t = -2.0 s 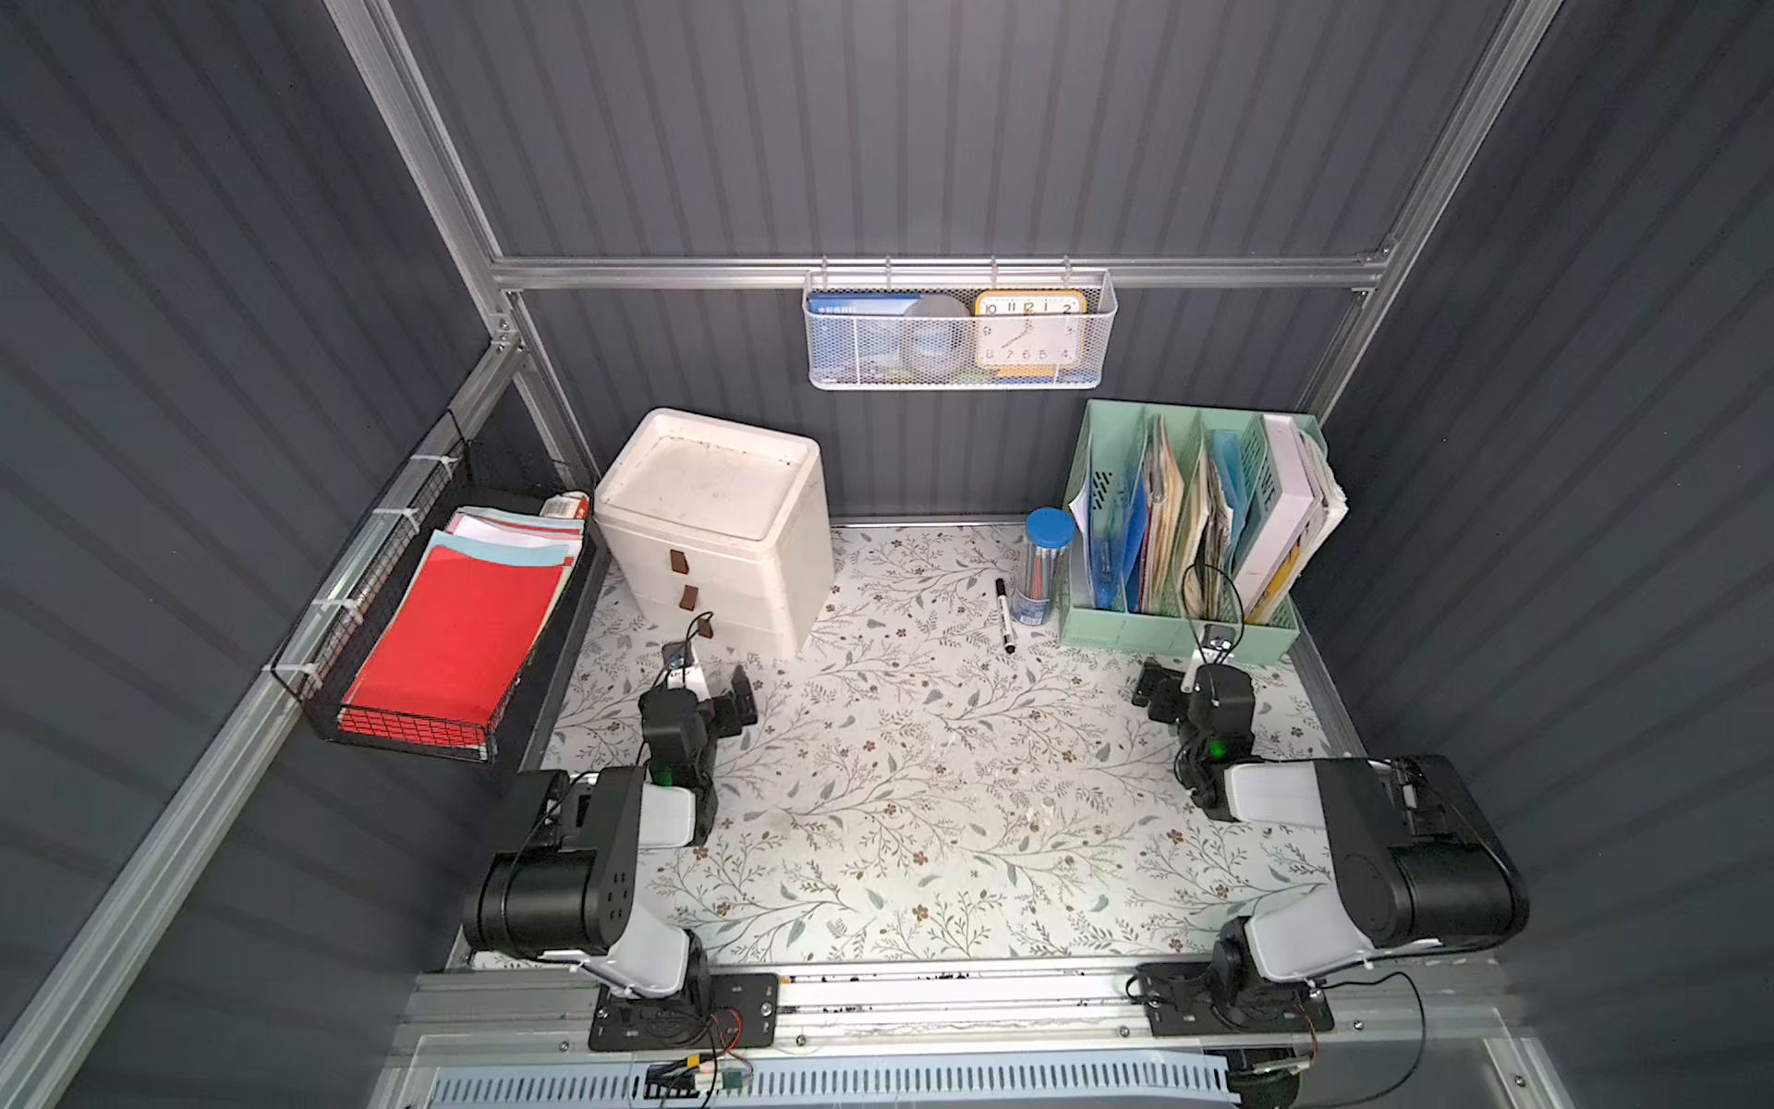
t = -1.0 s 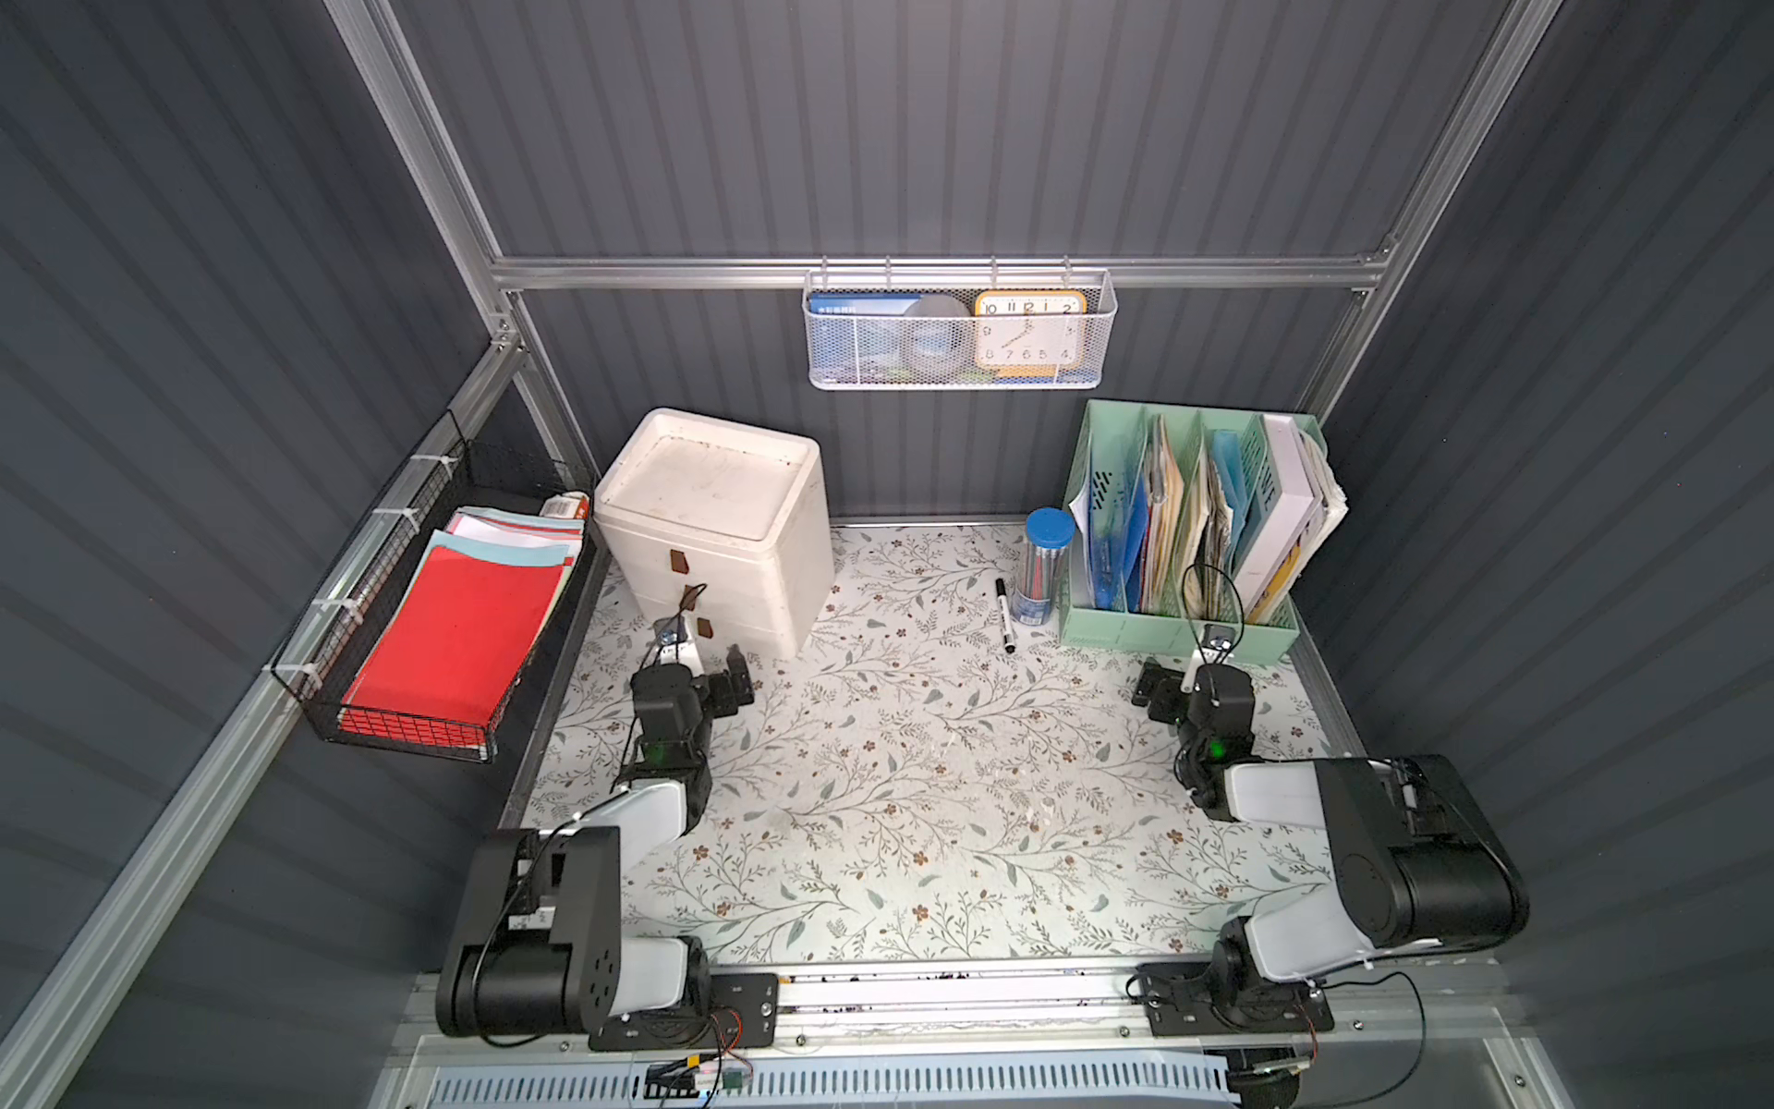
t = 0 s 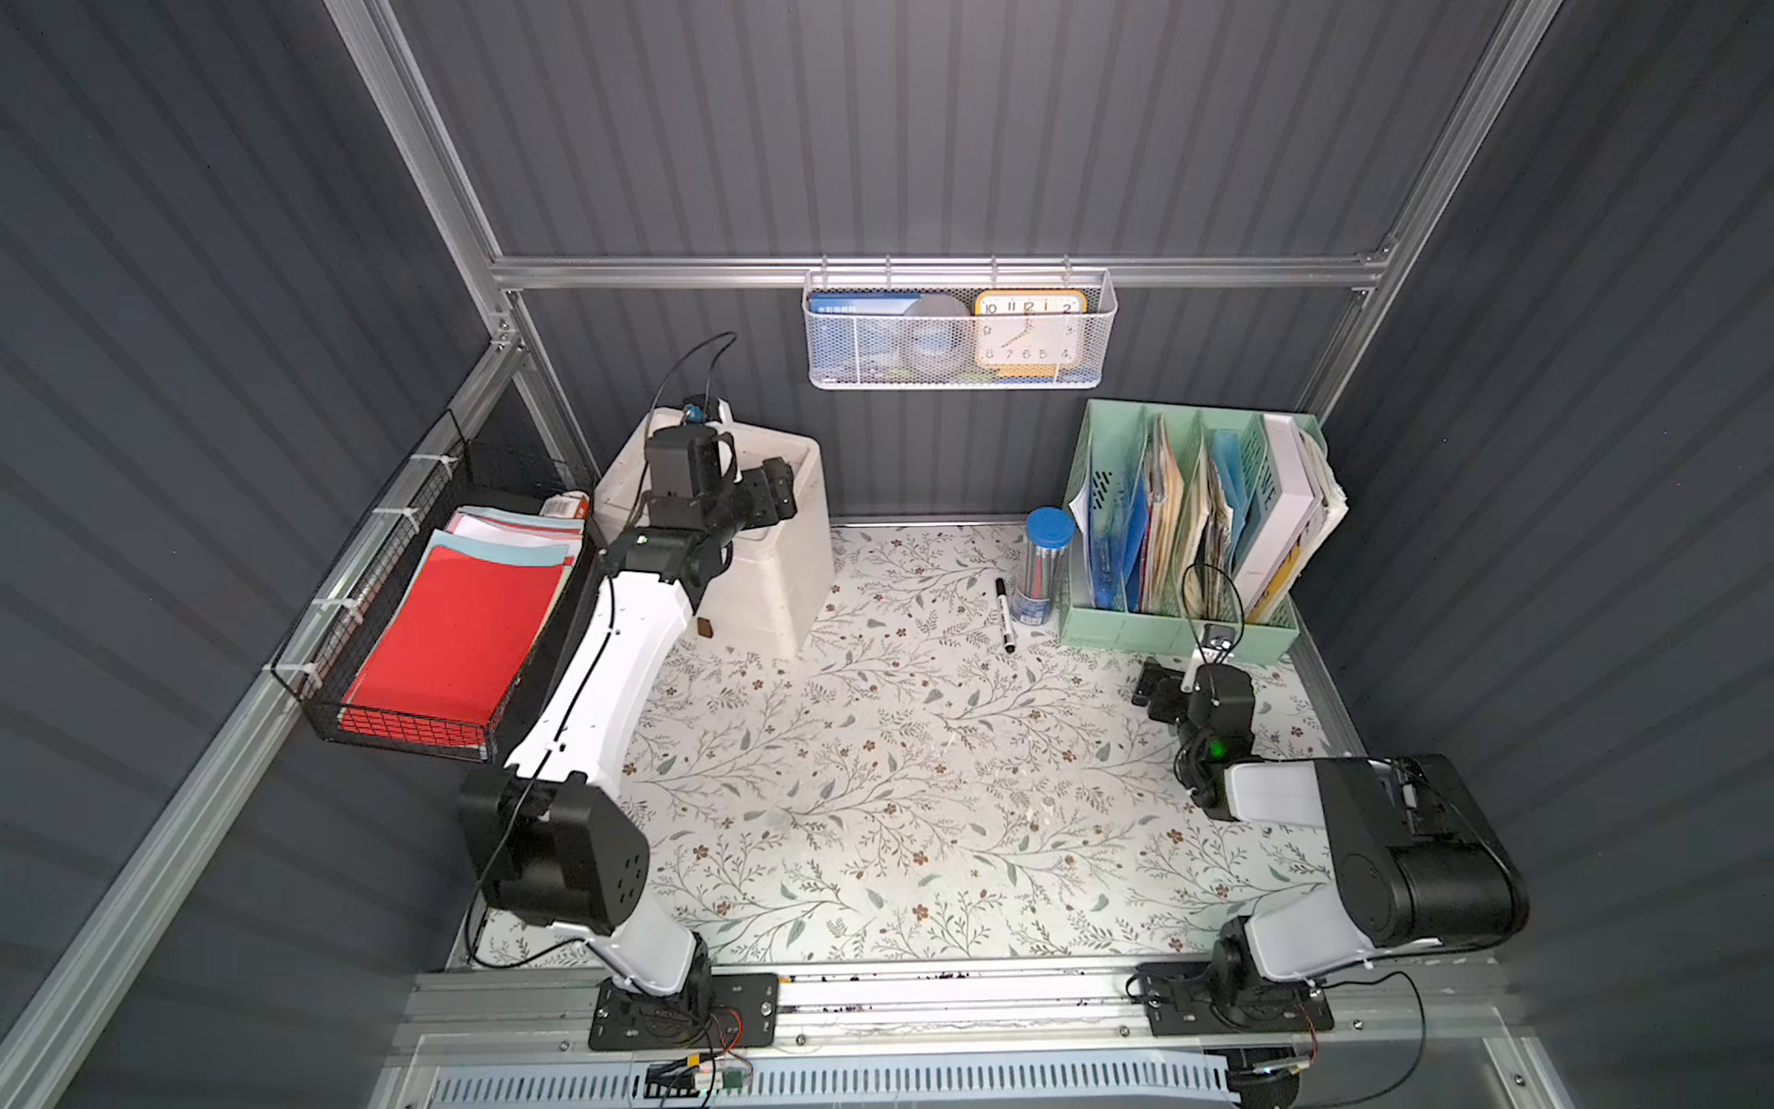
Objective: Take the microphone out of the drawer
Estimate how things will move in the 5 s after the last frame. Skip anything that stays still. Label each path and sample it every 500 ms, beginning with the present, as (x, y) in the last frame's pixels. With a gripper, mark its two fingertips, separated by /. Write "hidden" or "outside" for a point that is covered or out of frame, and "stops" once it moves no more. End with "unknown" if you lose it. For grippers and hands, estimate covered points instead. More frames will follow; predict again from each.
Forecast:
white plastic drawer cabinet: (715, 532) (715, 532) (731, 540) (764, 557) (797, 574) (853, 597) (953, 633) (992, 652) stops
white drawer with brown tab: (710, 518) (710, 518) (724, 525) (755, 540) (786, 555) (844, 578) (945, 617) (981, 638) stops
left gripper: (746, 466)/(784, 460) (795, 471)/(818, 469) (825, 501)/(841, 499) (851, 529)/(866, 529) (878, 556)/(892, 559) (922, 596)/(934, 601) (1007, 657)/(1018, 666) (1055, 700)/(1066, 711) (1068, 672)/(1084, 693) (954, 606)/(954, 656) (862, 596)/(871, 640)
right gripper: (1136, 693)/(1153, 663) (1136, 693)/(1153, 663) (1136, 693)/(1153, 663) (1136, 693)/(1153, 663) (1136, 693)/(1153, 663) (1136, 693)/(1153, 663) (1136, 693)/(1153, 663) (1137, 691)/(1153, 660) (1142, 650)/(1155, 619) (1105, 587)/(1107, 549) (1051, 585)/(1044, 558)

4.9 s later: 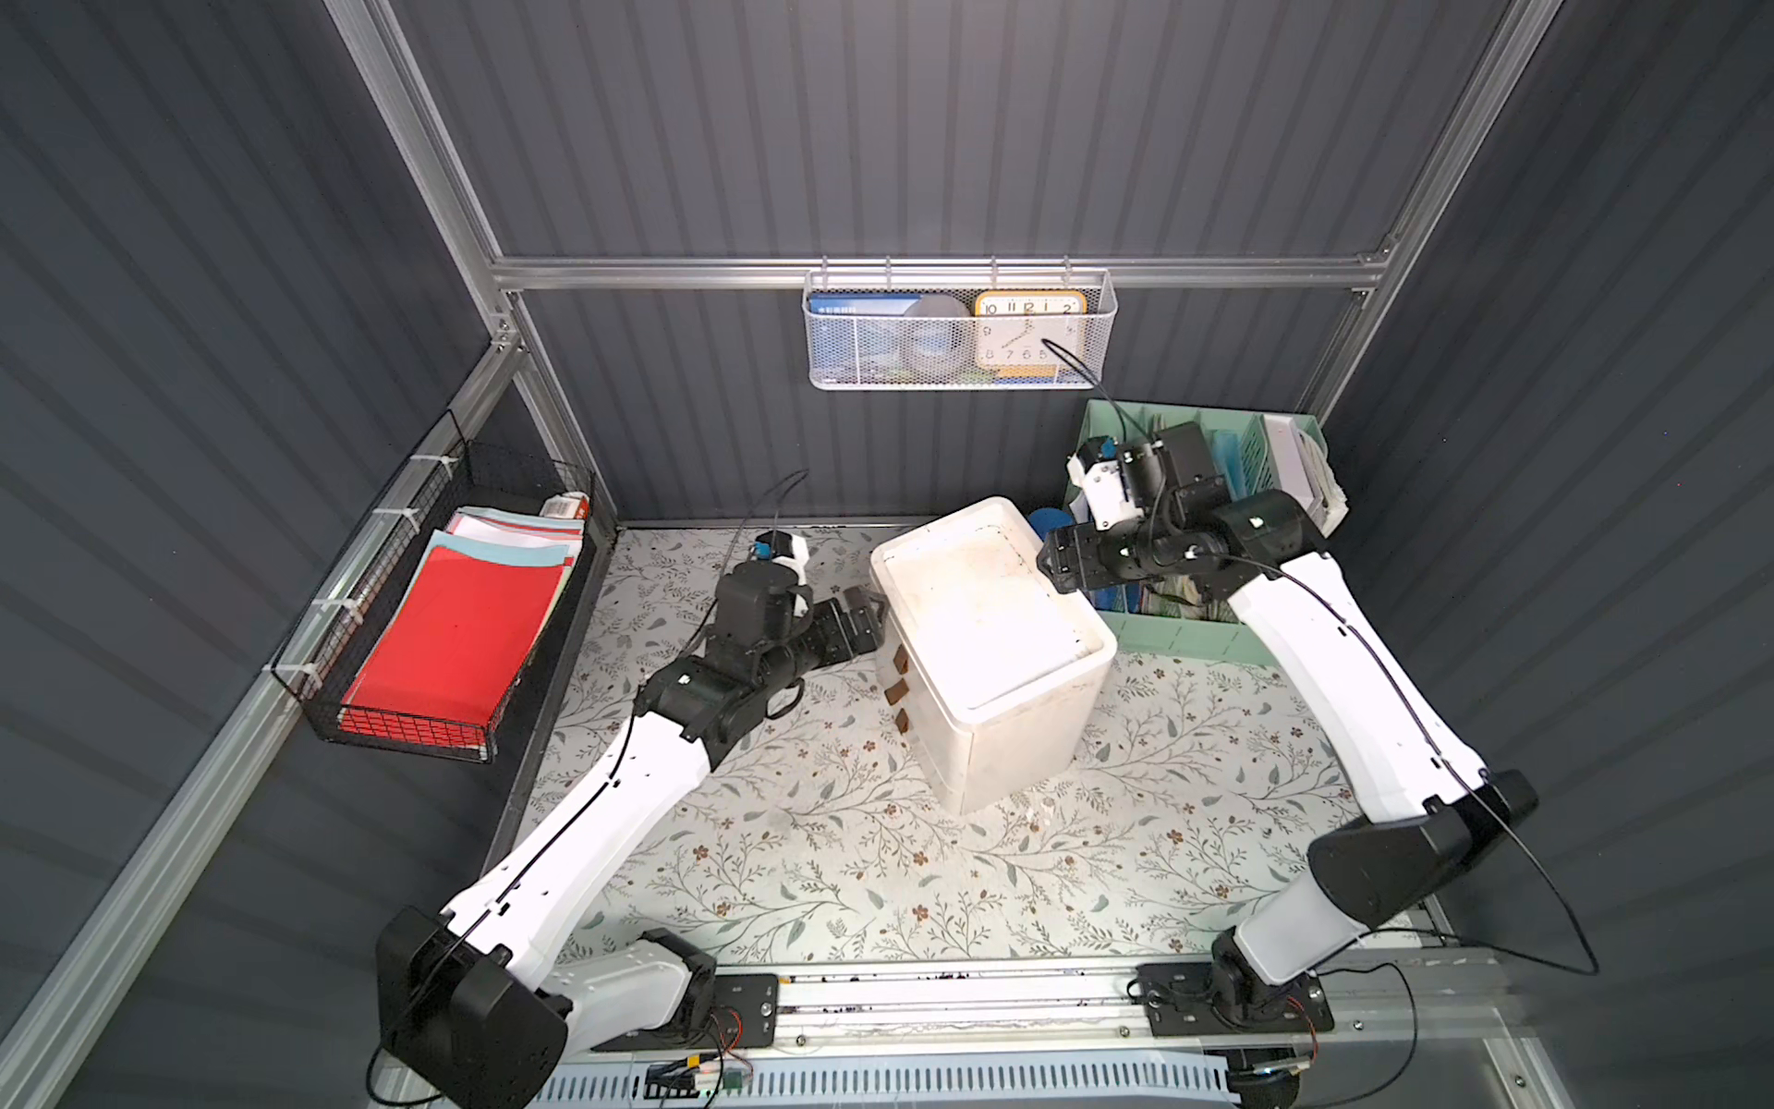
white plastic drawer cabinet: (992, 652) (992, 652) (1003, 654) (1017, 662) (1023, 665) (1023, 665) (1023, 665) (1025, 665) (1031, 665) stops
white drawer with brown tab: (981, 638) (981, 638) (992, 638) (1004, 642) (1009, 643) (1009, 643) (1009, 643) (1011, 643) (982, 647) (945, 653) (915, 657)
left gripper: (870, 591)/(884, 638) (837, 613)/(834, 646) (858, 636)/(839, 672) (885, 634)/(881, 666) (902, 635)/(905, 664) (914, 640)/(915, 663) (920, 644)/(920, 658) (919, 646)/(919, 654) (889, 648)/(889, 656) (852, 650)/(852, 658) (823, 652)/(823, 660)
right gripper: (1048, 579)/(1042, 552) (1059, 599)/(1051, 577) (1067, 609)/(1058, 587) (1081, 618)/(1074, 596) (1087, 621)/(1081, 599) stops

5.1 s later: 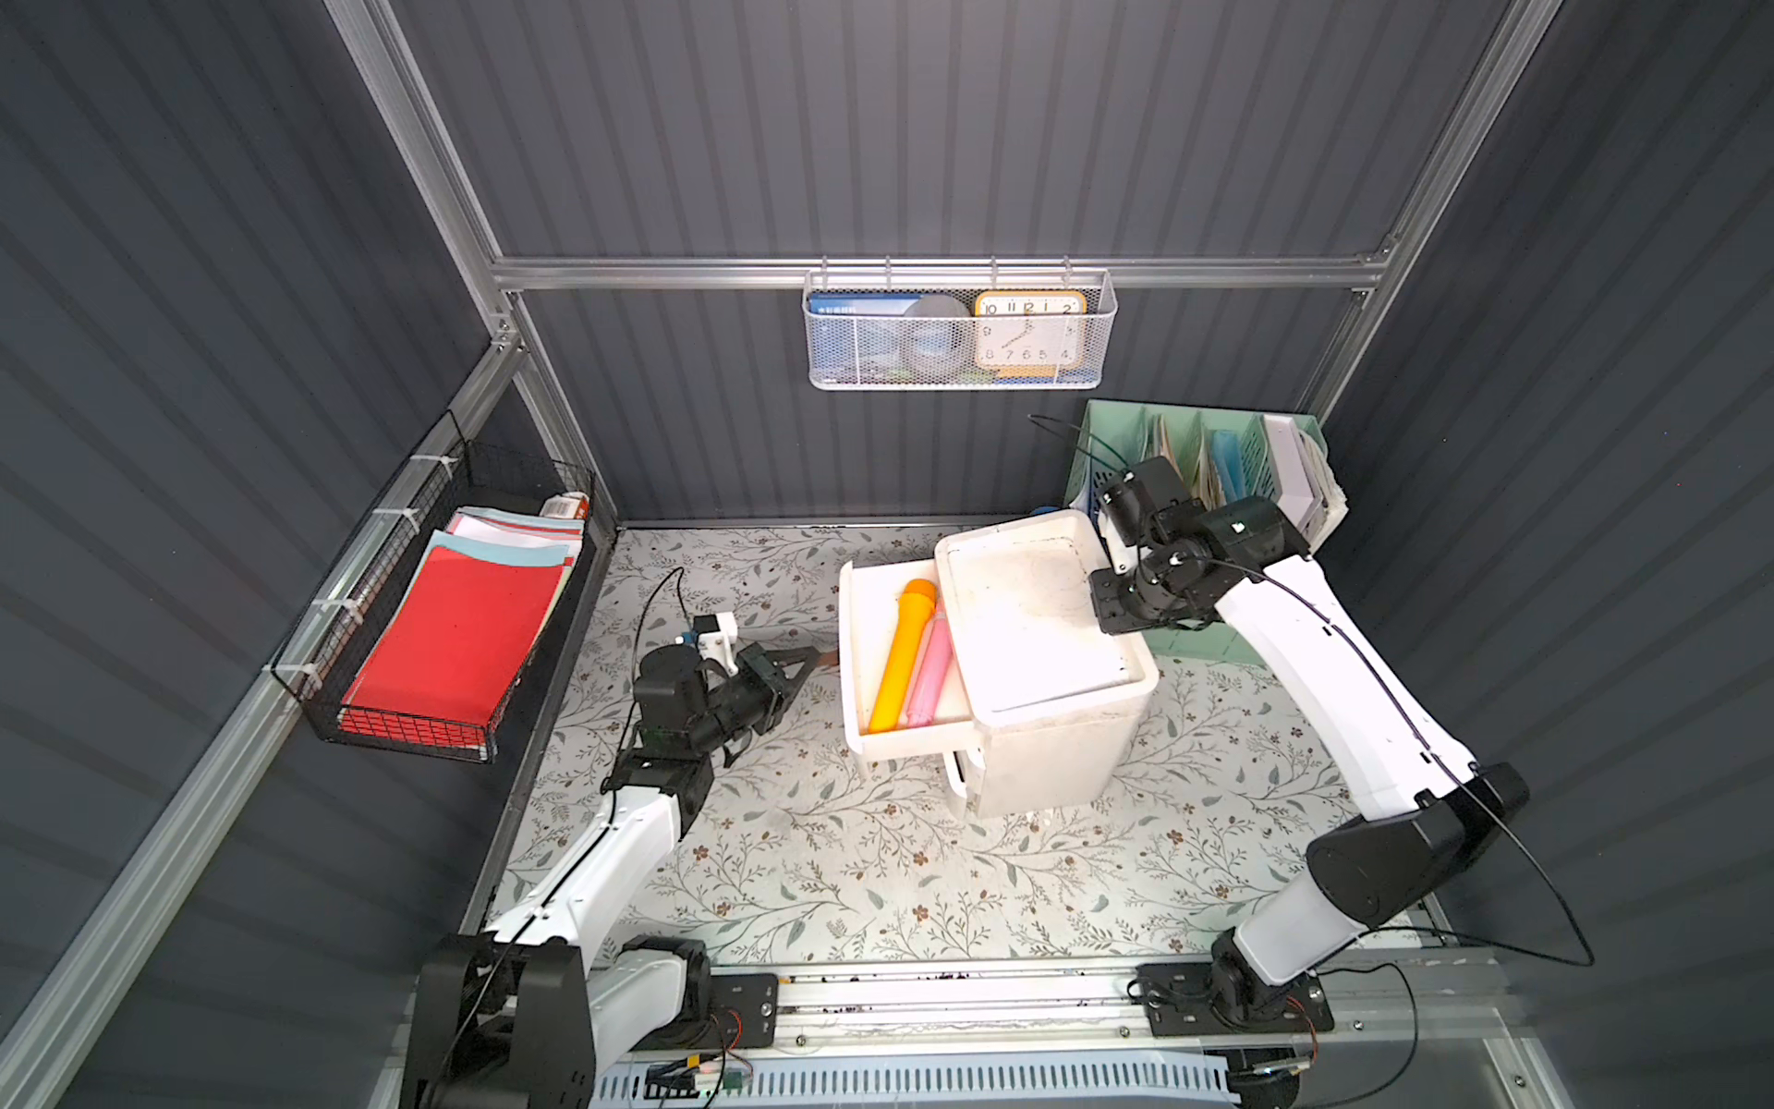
orange microphone: (904, 652) (904, 652) (904, 652) (904, 652) (907, 652) (909, 652) (907, 652) (903, 650) (895, 636) (853, 589) (769, 577)
left gripper: (823, 652)/(823, 660) (804, 604)/(804, 618) (854, 549)/(854, 563) (899, 586)/(902, 602) (903, 625)/(929, 630) (901, 640)/(931, 646) (901, 638)/(929, 644) (898, 633)/(925, 638) (889, 617)/(917, 622) (844, 570)/(872, 574) (757, 560)/(785, 560)

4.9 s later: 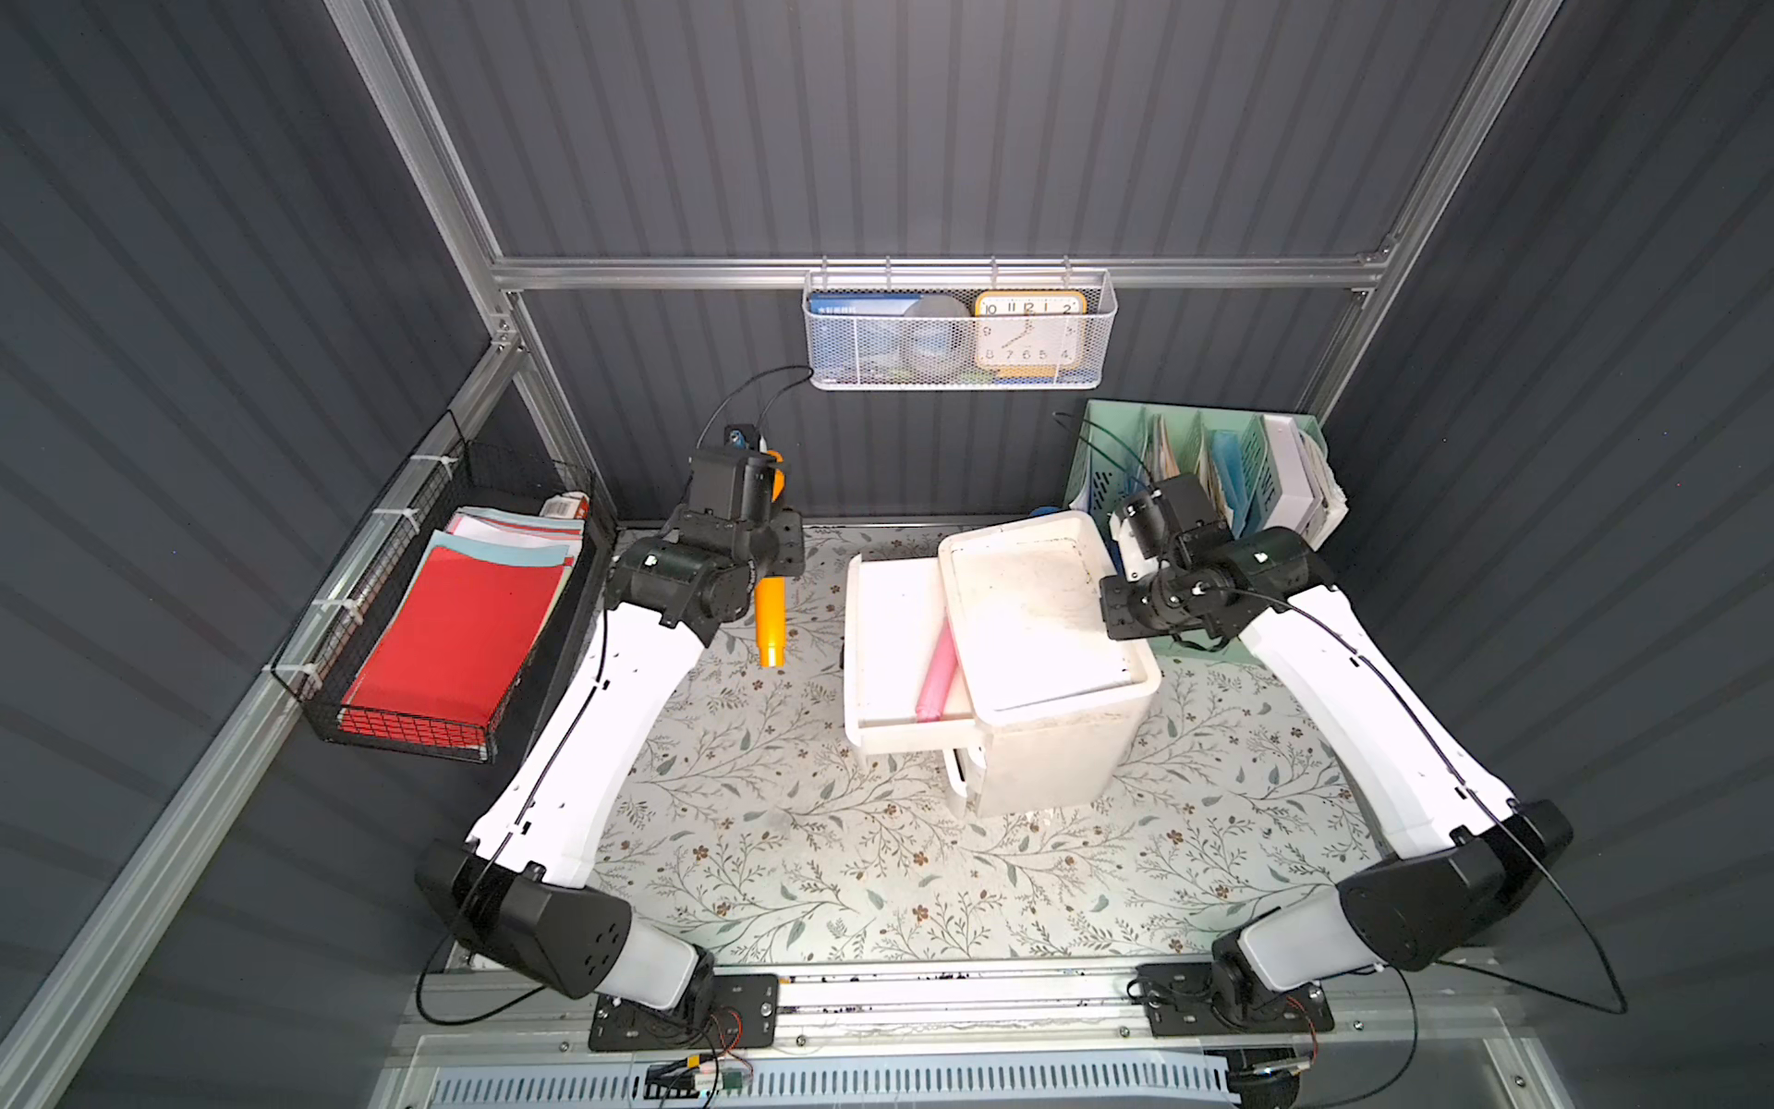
orange microphone: (773, 560) (751, 647) (746, 699) stops
left gripper: (762, 543)/(790, 543) (736, 627)/(763, 625) (729, 678)/(757, 675) (737, 690)/(765, 685) (732, 693)/(776, 679) (726, 690)/(784, 674) (731, 602)/(774, 588) (833, 570)/(846, 590) (894, 594)/(895, 619) (927, 627)/(928, 655) (931, 645)/(940, 669)

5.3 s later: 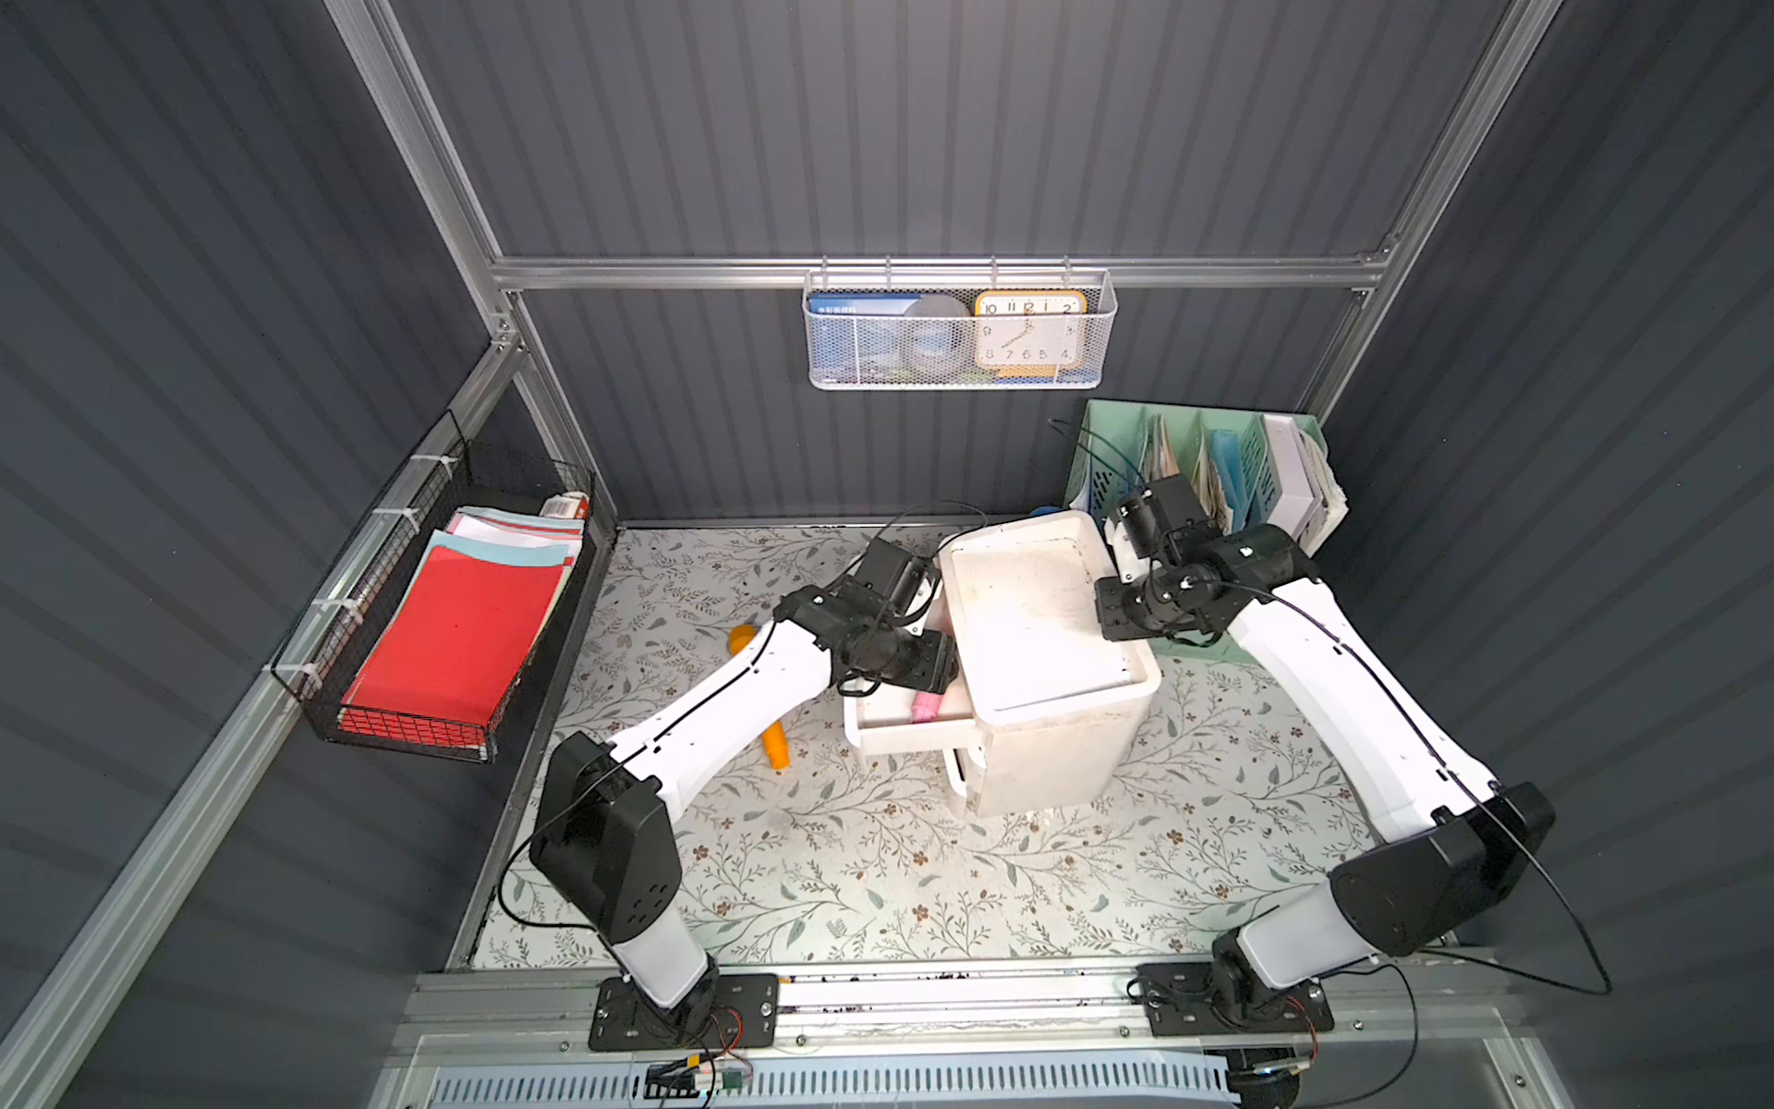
pink microphone: (942, 652) (931, 657) (926, 657) (911, 656) (905, 645) (894, 627) (879, 606) (838, 588) (771, 607) (733, 664) (714, 700)
left gripper: (934, 657)/(948, 679) (918, 657)/(942, 670) (913, 655)/(938, 666) (902, 649)/(927, 660) (894, 639)/(919, 650) (883, 621)/(908, 632) (868, 600)/(893, 611) (826, 586)/(851, 594) (758, 612)/(783, 616) (722, 672)/(748, 672) (702, 709)/(730, 702)

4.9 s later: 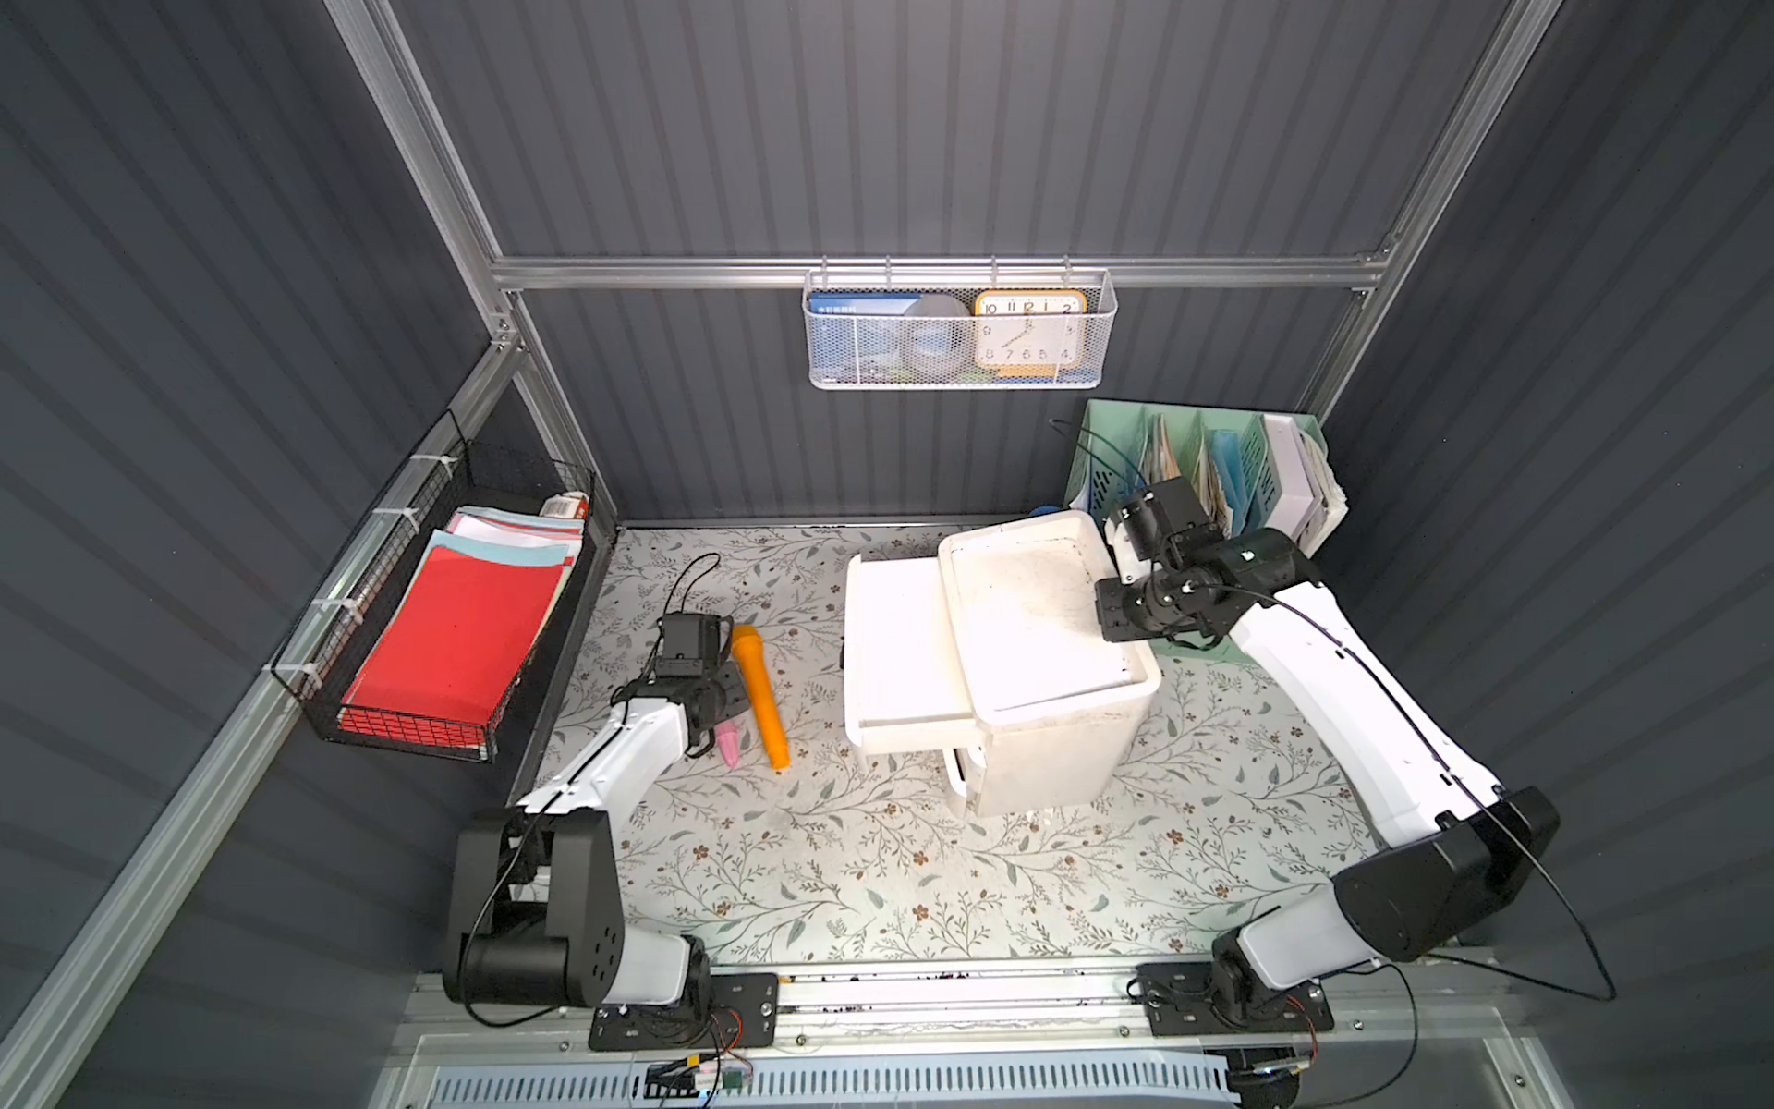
left gripper: (701, 704)/(729, 699) (704, 721)/(735, 713) (698, 724)/(743, 710) (703, 705)/(743, 691) (708, 687)/(743, 673) (738, 660)/(759, 652) (807, 639)/(809, 652) (846, 642)/(846, 653) (876, 633)/(876, 644) (892, 621)/(892, 632) (856, 621)/(856, 632)

